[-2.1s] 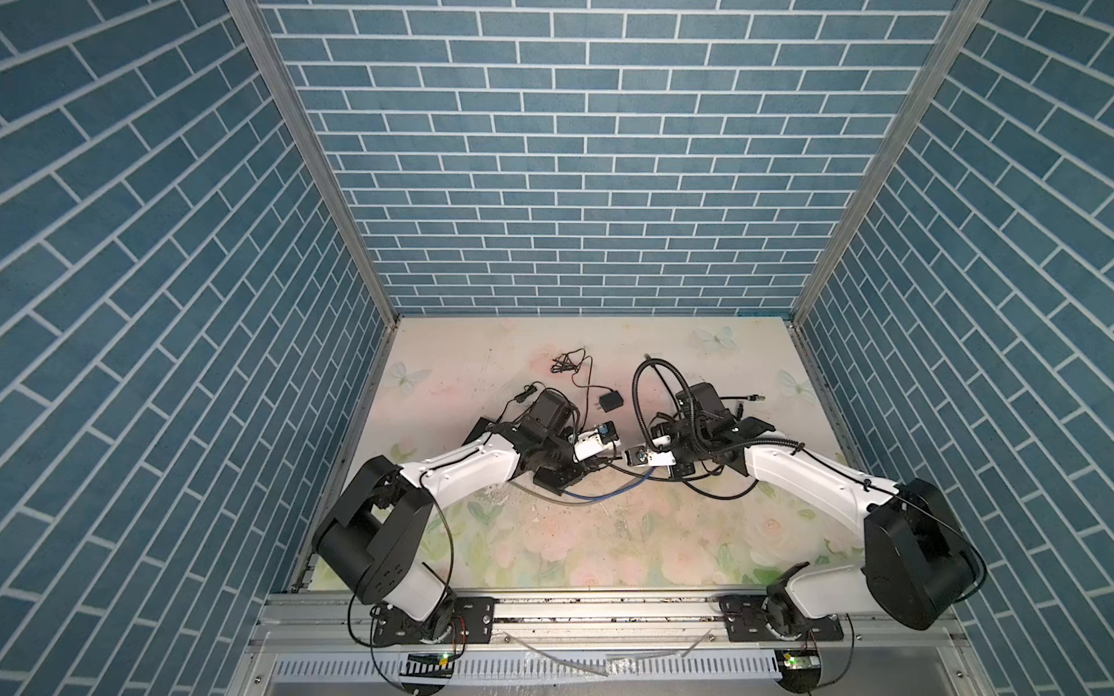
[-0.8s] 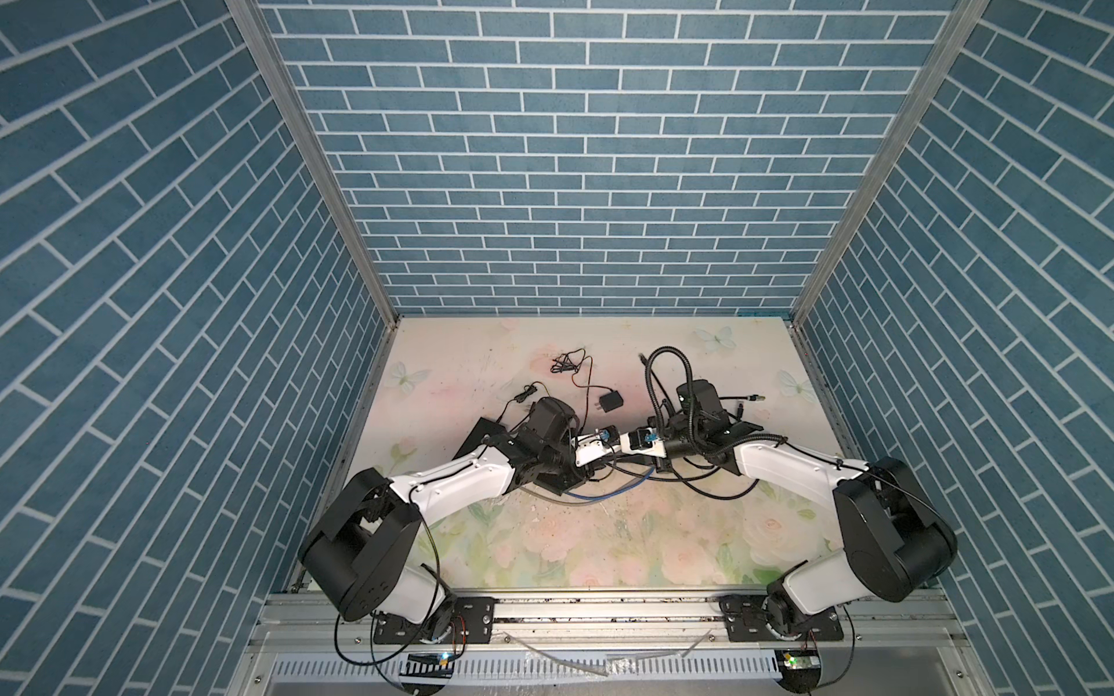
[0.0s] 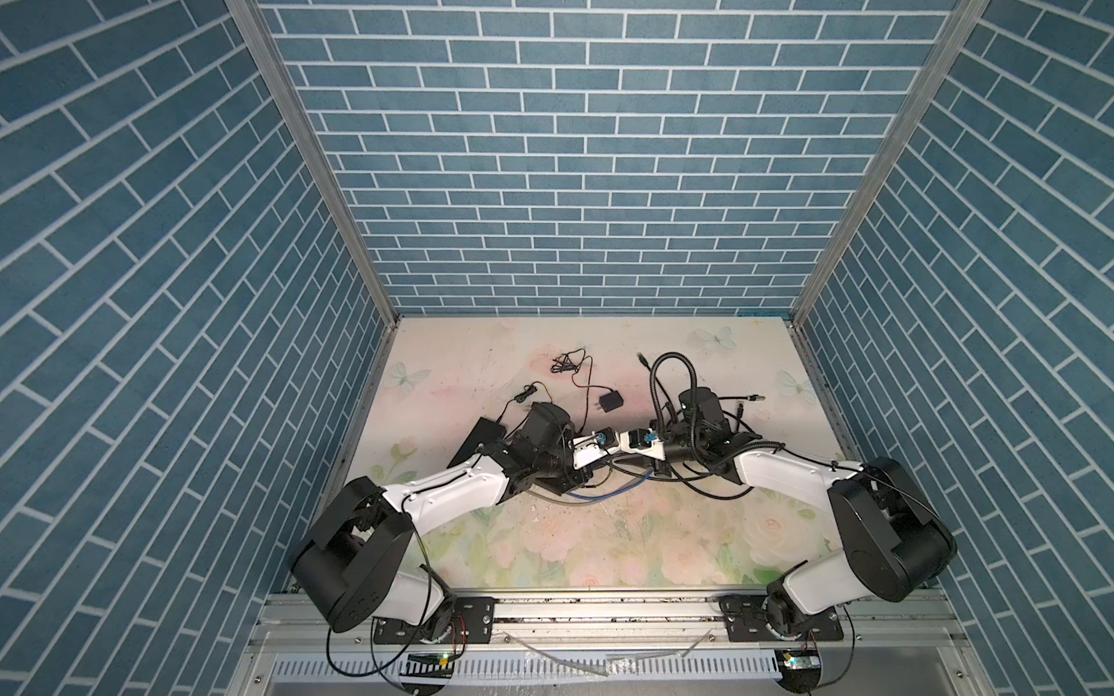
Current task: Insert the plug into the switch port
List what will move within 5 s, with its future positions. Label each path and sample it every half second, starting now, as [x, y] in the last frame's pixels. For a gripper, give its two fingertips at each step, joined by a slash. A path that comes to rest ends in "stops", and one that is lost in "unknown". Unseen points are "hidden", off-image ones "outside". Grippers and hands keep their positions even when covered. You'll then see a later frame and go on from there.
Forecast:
robot's left gripper: [603, 459]/[604, 465] [604, 457]/[606, 463] [602, 453]/[606, 466] [571, 443]/[600, 475] [533, 453]/[571, 472] [539, 463]/[567, 477] [545, 461]/[570, 473] stops

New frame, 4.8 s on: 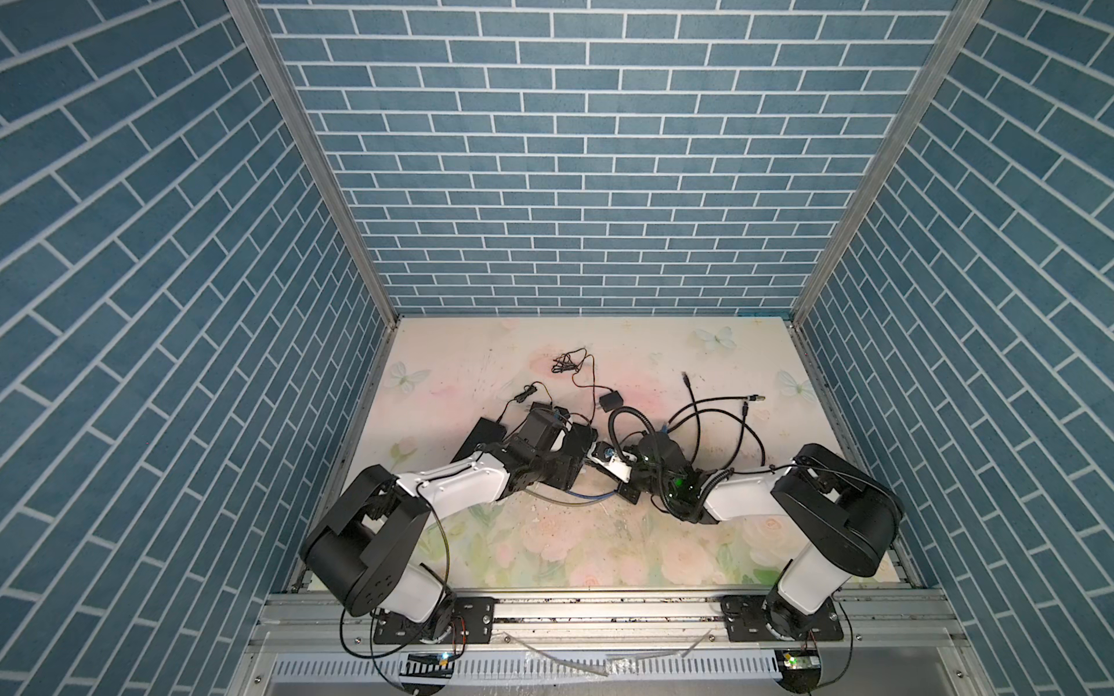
robot's left gripper: [553, 460]/[579, 470] [551, 459]/[576, 468] [550, 457]/[576, 465] [550, 456]/[576, 465] [552, 458]/[578, 467] [547, 455]/[574, 464] [549, 453]/[576, 460] [534, 449]/[562, 453] [531, 442]/[570, 450] [538, 430]/[578, 441] [540, 430]/[579, 442]
robot's right gripper: [599, 468]/[601, 465] [596, 463]/[597, 461] [590, 461]/[592, 459] [589, 462]/[590, 459] [588, 463]/[589, 461] [585, 459]/[586, 456] [581, 455]/[586, 445] [616, 427]/[626, 415] [660, 419]/[669, 408] [668, 438]/[672, 426] [663, 435]/[664, 423]

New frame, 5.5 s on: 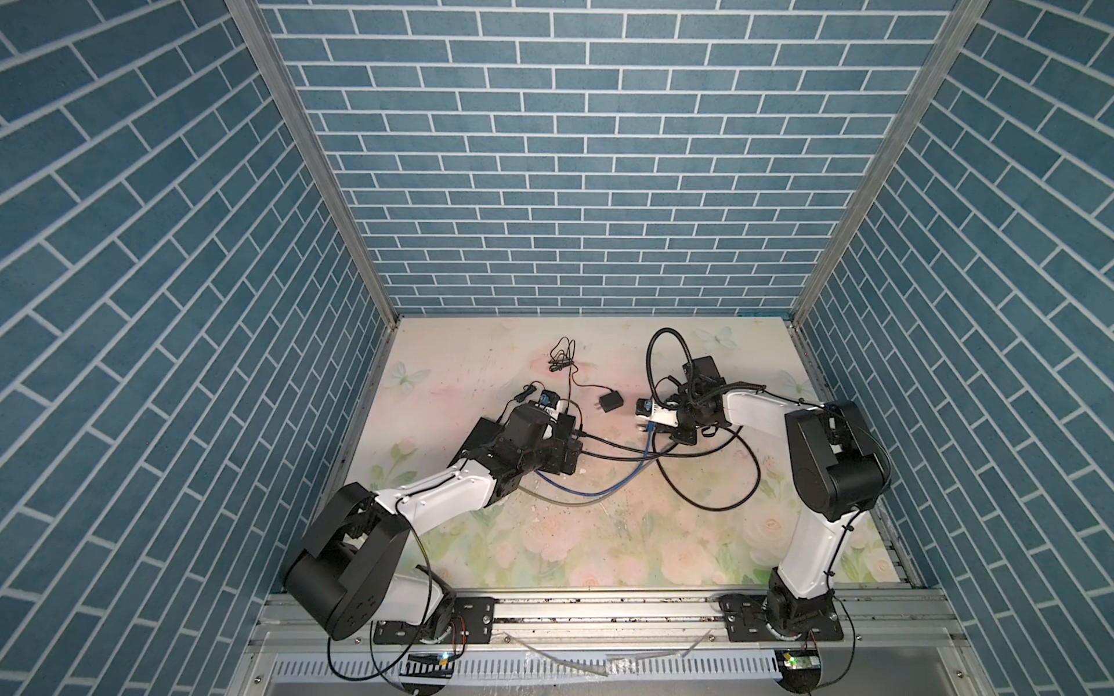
black ethernet cable: [672, 449] [672, 449] [672, 449] [675, 452] [679, 458] [682, 465] stops
robot's left gripper: [542, 433]/[580, 445] [546, 423]/[584, 436] [535, 426]/[574, 438] [544, 419]/[581, 439] [568, 416]/[595, 454] [600, 413]/[608, 451] [625, 414]/[623, 436] [636, 420]/[633, 433] [635, 427]/[634, 433] [631, 431]/[631, 437] [624, 432]/[625, 438]
robot's right gripper: [658, 431]/[658, 430] [657, 427]/[657, 426] [661, 418]/[662, 418] [674, 402]/[674, 401] [660, 428]/[660, 427] [650, 441]/[650, 440] [649, 443]/[649, 442] [649, 442]/[649, 442] [649, 440]/[649, 439] [648, 439]/[648, 431] [652, 436]/[653, 425]

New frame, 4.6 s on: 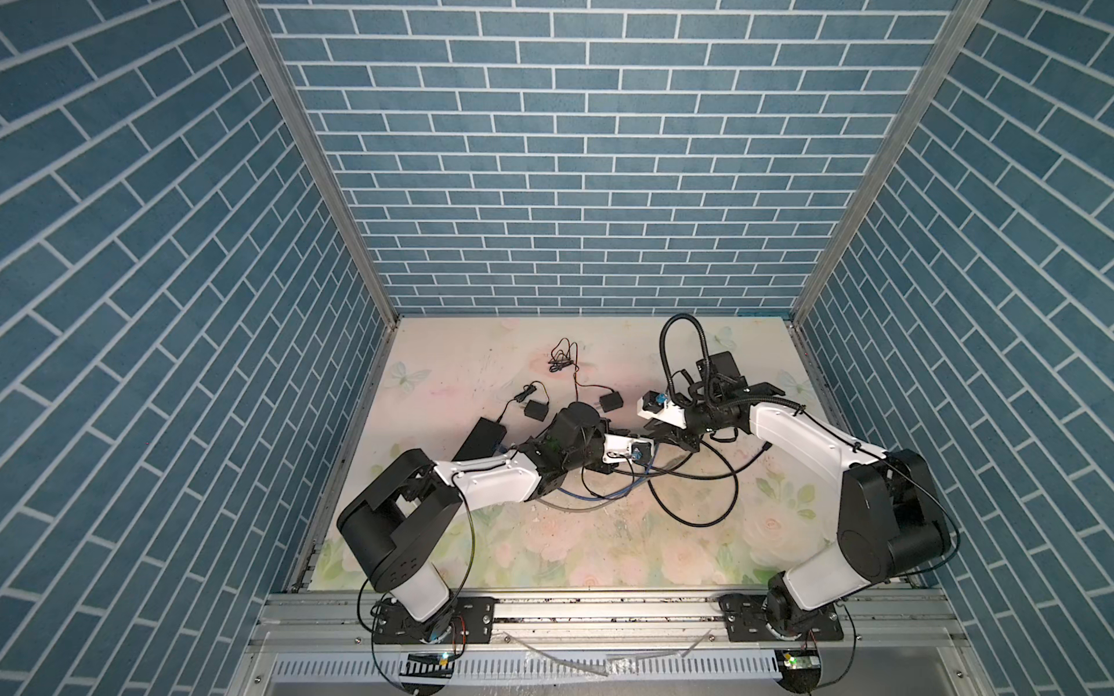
robot's left gripper: [629, 432]/[629, 438] [623, 434]/[625, 440] [624, 446]/[625, 452] [624, 450]/[625, 456] [626, 449]/[626, 455] [618, 438]/[624, 462] [557, 409]/[593, 433] [526, 441]/[565, 450] [532, 443]/[563, 443] stops
robot's right gripper: [648, 438]/[648, 430] [653, 436]/[654, 425] [638, 441]/[639, 426] [632, 454]/[632, 440] [628, 454]/[628, 444] [625, 449]/[625, 445] [619, 443]/[620, 439] [606, 456]/[607, 452] [592, 468]/[593, 464] [582, 473]/[583, 469] [576, 470]/[577, 467]

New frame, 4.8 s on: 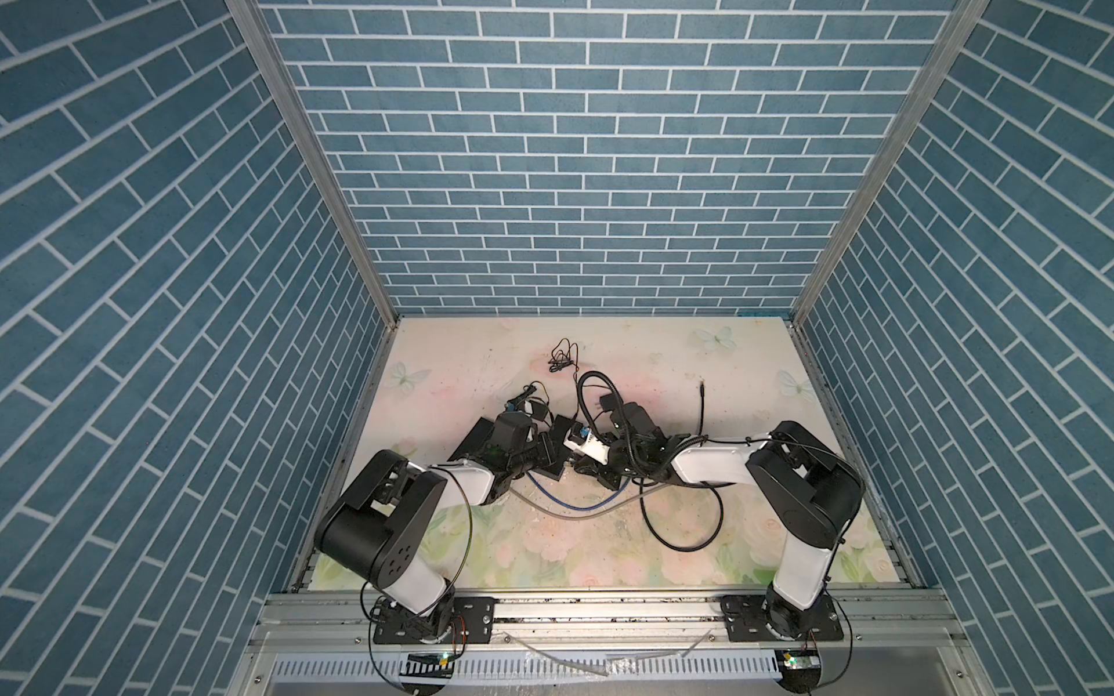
black ethernet cable: [679, 475] [680, 478] [681, 480] [682, 481] [682, 484] [683, 490] stops
robot's left gripper: [541, 446]/[558, 442] [539, 446]/[554, 441] [544, 443]/[559, 439] [546, 442]/[561, 438] [548, 440]/[562, 436] [549, 437]/[562, 433] [550, 436]/[563, 432] [559, 430]/[570, 425] [575, 437]/[586, 433] [566, 436]/[579, 432] [540, 416]/[555, 411]

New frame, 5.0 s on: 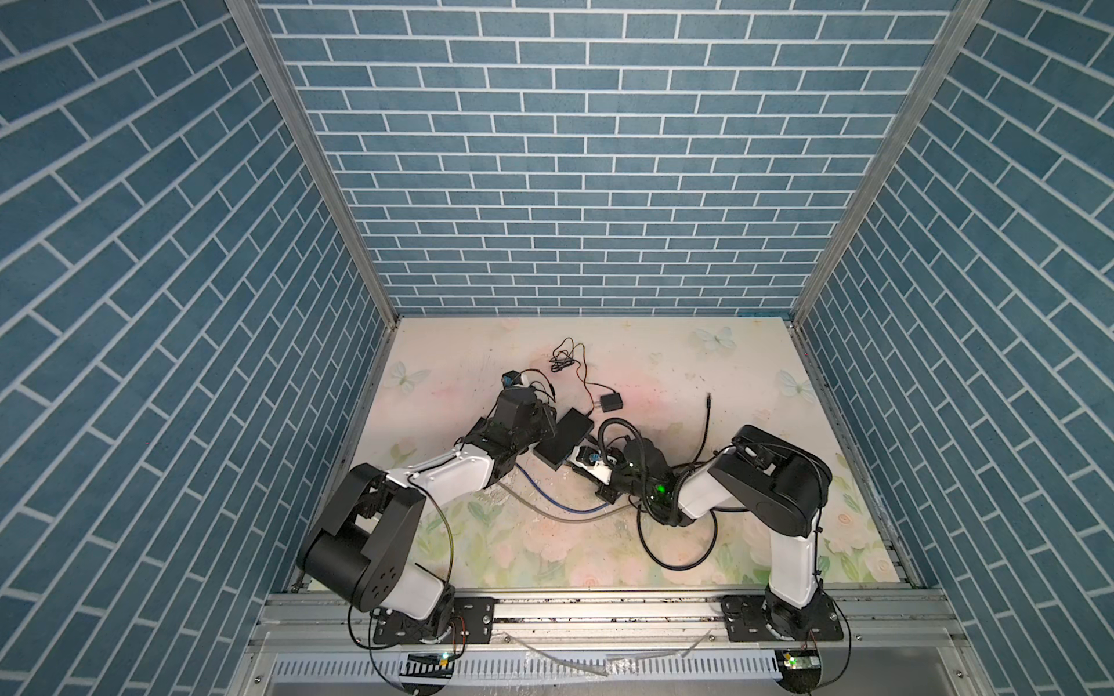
black network switch: [564, 437] [565, 437] [565, 438] [566, 438] [569, 436] [576, 432] [583, 429] [592, 427] [596, 430] stops
black power adapter: [611, 400] [611, 400] [611, 400] [611, 400] [612, 400] [619, 397] [625, 393] stops
black ethernet cable: [667, 484] [667, 484] [667, 485] [667, 486] [667, 488] [668, 493] [669, 498] [670, 502] [674, 506] [678, 510] [681, 513]
black ethernet cable: [684, 498] [684, 498] [684, 499] [685, 500] [686, 502] [689, 508] [693, 515] [699, 522] [702, 528] stops
robot's left gripper: [540, 416]/[555, 411] [539, 435]/[555, 430] [539, 441]/[554, 435] [541, 440]/[555, 435] [543, 439]/[557, 434] [546, 436]/[559, 431] [552, 436]/[565, 432] [564, 425]/[577, 424] [566, 427]/[586, 428] [571, 409]/[605, 423] [581, 432]/[612, 453]
robot's right gripper: [575, 469]/[576, 466] [576, 472]/[578, 468] [576, 472]/[578, 468] [575, 472]/[577, 468] [577, 469]/[578, 466] [581, 465]/[582, 461] [586, 463]/[588, 460] [591, 461]/[593, 458] [591, 470]/[593, 467] [635, 438]/[637, 435] [650, 445]/[653, 443]

